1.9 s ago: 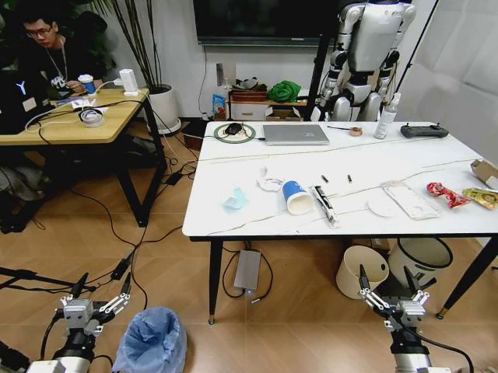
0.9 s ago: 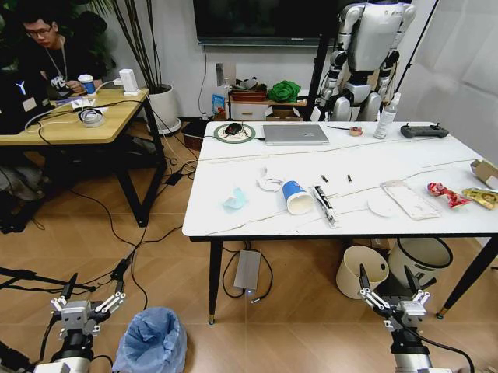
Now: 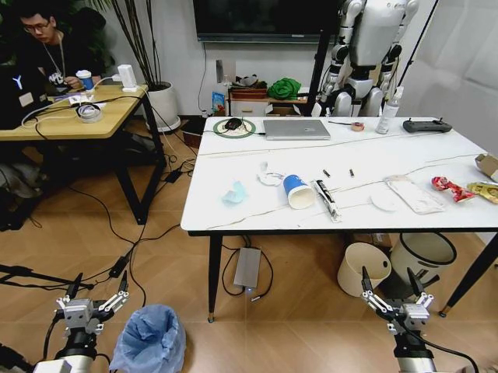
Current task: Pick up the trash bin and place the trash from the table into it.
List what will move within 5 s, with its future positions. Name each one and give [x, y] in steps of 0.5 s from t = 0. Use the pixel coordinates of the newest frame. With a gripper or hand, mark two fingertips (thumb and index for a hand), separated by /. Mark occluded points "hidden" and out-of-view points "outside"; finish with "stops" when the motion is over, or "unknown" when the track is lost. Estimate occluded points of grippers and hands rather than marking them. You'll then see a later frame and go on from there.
trash bin with blue liner: [149, 343] [147, 340] [146, 339] [144, 337] [142, 336] [141, 334] [139, 332] [137, 331] [136, 329] stops
blue paper cup: [299, 192] [300, 186] [301, 181] [303, 175] [304, 169] [306, 163] [307, 157] [308, 150] [310, 144] [312, 137] [314, 128]
light blue face mask: [235, 194] [235, 189] [235, 183] [234, 177] [233, 171] [233, 164] [233, 158] [233, 151] [233, 144] [233, 136] [232, 127]
blue coffee cup with white lid: [86, 80] [84, 76] [82, 72] [80, 69] [79, 65] [77, 61] [75, 58] [73, 54] [71, 50] [70, 45] [67, 40]
hand on the left: [79, 81]/[80, 86] [77, 77]/[78, 83] [75, 73]/[77, 79] [73, 70]/[75, 76] [72, 66]/[74, 73] [70, 62]/[72, 69] [68, 59]/[70, 66] [66, 54]/[68, 61] [63, 51]/[66, 57] [62, 46]/[64, 54] [59, 42]/[62, 49]
hand on the right: [92, 78]/[93, 82] [90, 74]/[92, 79] [88, 71]/[90, 76] [87, 68]/[89, 72] [86, 64]/[87, 69] [84, 61]/[86, 66] [82, 58]/[84, 63] [81, 54]/[82, 59] [79, 51]/[81, 55] [77, 47]/[79, 51] [76, 42]/[77, 47]
robot's left gripper: [83, 276]/[123, 273] [82, 277]/[122, 274] [96, 271]/[133, 269] [93, 271]/[131, 268] [87, 274]/[126, 271] [80, 282]/[119, 277] [78, 285]/[117, 280] [78, 290]/[117, 284] [76, 298]/[114, 291] stops
robot's right gripper: [406, 270]/[367, 270] [404, 269]/[366, 269] [403, 270]/[365, 270] [400, 273]/[362, 273] [392, 270]/[356, 271] [384, 268]/[349, 270] [387, 270]/[351, 271] [385, 269]/[350, 271] [377, 268]/[342, 271] stops

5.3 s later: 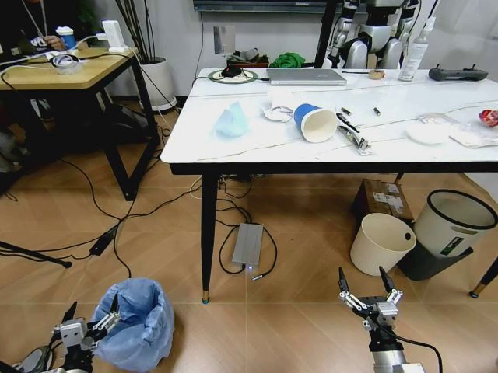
trash bin with blue liner: [133, 325] [132, 323] [133, 323] [133, 323] [133, 323] [137, 323] [142, 322] [164, 322] [188, 322] [204, 328] [205, 330]
light blue face mask: [232, 121] [231, 117] [231, 118] [231, 118] [231, 118] [231, 118] [231, 118] [231, 118] [231, 118] [234, 124] [235, 131]
blue coffee cup with white lid: [66, 37] [65, 35] [65, 35] [65, 35] [65, 35] [65, 35] [65, 35] [34, 3] [24, 0] hidden hidden
hand on the right: [75, 40]/[76, 44] [74, 38]/[75, 43] [74, 38]/[75, 43] [74, 38]/[75, 43] [74, 37]/[75, 42] [71, 36]/[74, 40] [68, 33]/[72, 37] [38, 2]/[33, 8] [26, 0]/[21, 2] outside outside
robot's left gripper: [77, 304]/[114, 296] [63, 301]/[99, 292] [85, 304]/[116, 295] [84, 317]/[115, 308] [90, 321]/[113, 314] [101, 319]/[106, 317] [110, 312]/[110, 312] [135, 299]/[135, 299] [158, 297]/[158, 297] [175, 305]/[176, 305] [172, 303]/[172, 303]

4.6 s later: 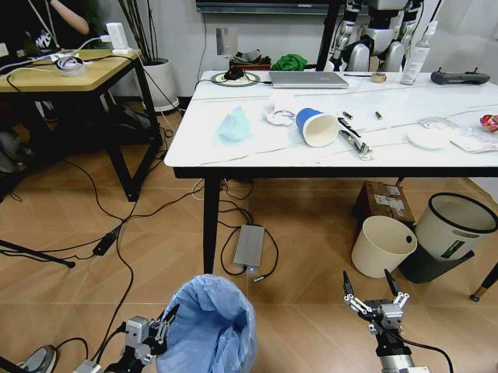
blue paper cup: [317, 127] [315, 134] [314, 140] [313, 148] [311, 154] [310, 161] [308, 167] [306, 173] [305, 178] [304, 184] [302, 189]
light blue face mask: [234, 126] [235, 133] [235, 139] [236, 147] [236, 154] [236, 161] [237, 168] [237, 173] [237, 179] [237, 185] [237, 191]
blue coffee cup with white lid: hidden hidden [37, 2] [53, 23] [72, 45] [81, 56] [83, 61] [85, 65] [87, 68] [89, 72] [91, 75]
hand on the right: outside outside [39, 0]/[31, 2] [57, 21]/[50, 25] [78, 44]/[73, 49] [87, 55]/[85, 60] [89, 59]/[88, 65] [91, 62]/[90, 68] [93, 66]/[92, 71] [95, 69]/[95, 75] [98, 73]/[97, 79]

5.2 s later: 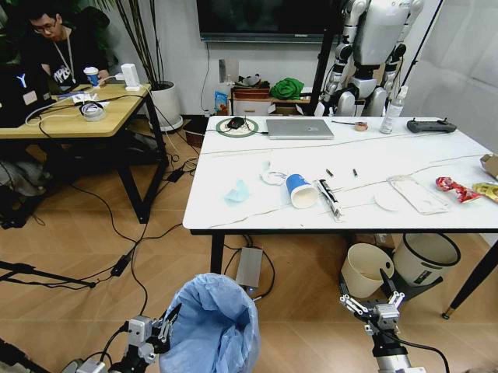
trash bin with blue liner: [209, 330] [210, 330] [211, 331] [210, 328] [210, 326] [213, 325] [218, 324] [222, 323] [226, 329] stops
blue paper cup: [302, 191] [300, 196] [299, 201] stops
light blue face mask: [237, 193] [238, 198] [238, 203] stops
blue coffee cup with white lid: [92, 76] [93, 80] [95, 83] stops
hand on the right: [98, 75]/[98, 81] [100, 78]/[100, 85] [101, 81]/[102, 88] stops
robot's left gripper: [178, 306]/[178, 306] [179, 306]/[179, 306] [179, 306]/[179, 306] [177, 304]/[178, 304] [179, 299]/[179, 299] [179, 302]/[179, 302] [174, 303]/[174, 303] [184, 301]/[185, 301] [189, 306]/[190, 306] [189, 310]/[190, 310] [185, 312]/[185, 312]
robot's right gripper: [378, 271]/[343, 275] [379, 271]/[343, 275] [379, 271]/[343, 275] [379, 271]/[343, 274] [379, 271]/[344, 274] [379, 271]/[344, 275] [385, 272]/[348, 275] [409, 255]/[366, 259] [407, 263]/[366, 268] [393, 231]/[358, 243] [366, 212]/[339, 224]

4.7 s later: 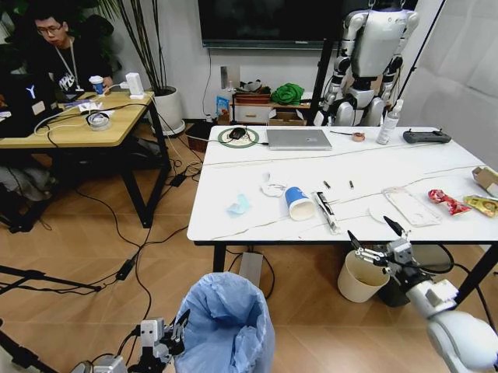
trash bin with blue liner: [225, 333] [222, 330] [219, 328] [216, 326] [218, 325] [228, 321] [242, 316] [244, 312] [246, 309] [241, 311] [230, 312]
blue paper cup: [299, 204] [299, 204] [299, 204] [299, 204] [299, 203] [305, 197] [299, 200] [269, 231] [239, 263] [239, 291] [228, 303]
robot's left gripper: [187, 312]/[187, 312] [183, 312]/[183, 312] [179, 309]/[179, 309] [177, 307]/[177, 307] [179, 307]/[179, 307] [187, 301]/[187, 301] [212, 294]/[212, 294] [210, 289]/[210, 289] [206, 289]/[206, 289] [204, 288]/[204, 288] [193, 298]/[193, 298]
robot's right gripper: [383, 220]/[352, 233] [351, 207]/[326, 219] [333, 200]/[309, 211] [323, 200]/[303, 209] [317, 201]/[308, 204] [316, 199]/[316, 199] [310, 194]/[310, 194] [257, 242]/[257, 242] [252, 258]/[252, 259] [261, 250]/[254, 264] [292, 206]/[272, 228]

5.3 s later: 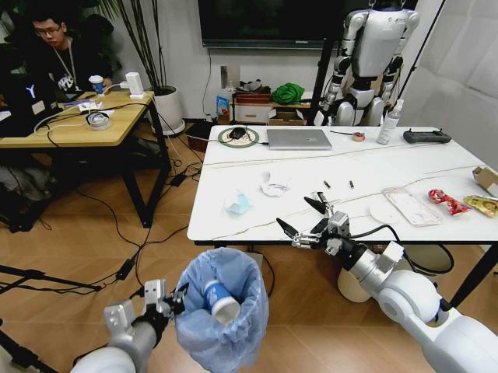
trash bin with blue liner: [223, 309] [229, 313] [224, 311] [216, 315] [215, 313] [213, 311] [214, 310] [217, 308] [219, 304] [221, 300] [223, 296]
blue paper cup: [221, 301] [235, 314] [227, 313] [221, 320] [219, 317] [217, 314] [218, 311] [222, 310] [224, 306] [225, 301] [226, 297]
light blue face mask: [238, 205] [238, 205] [238, 205] [238, 205] [238, 205] [238, 205] [241, 205] [251, 194] [245, 219] [235, 253] [226, 281]
hand on the right: [103, 83]/[103, 91] [103, 83]/[103, 91] [103, 83]/[103, 91] [103, 83]/[103, 91] [103, 83]/[103, 91] [103, 83]/[103, 91] [103, 83]/[103, 91] [103, 83]/[103, 91] [94, 85]/[95, 92] [82, 87]/[85, 93] [73, 89]/[77, 94]
robot's left gripper: [187, 285]/[187, 285] [192, 282]/[192, 282] [188, 291]/[188, 291] [176, 301]/[177, 301] [175, 296]/[175, 296] [176, 294]/[176, 294] [176, 293]/[176, 293] [179, 290]/[179, 290] [185, 282]/[185, 282] [185, 278]/[185, 278] [185, 277]/[185, 277]
robot's right gripper: [304, 200]/[282, 220] [305, 208]/[282, 227] [305, 203]/[281, 216] [270, 194]/[245, 201] [251, 193]/[227, 202] [246, 199]/[226, 207] [242, 199]/[234, 203] [246, 196]/[246, 196] [233, 208]/[233, 208] [215, 261]/[215, 261] [224, 258]/[220, 271]

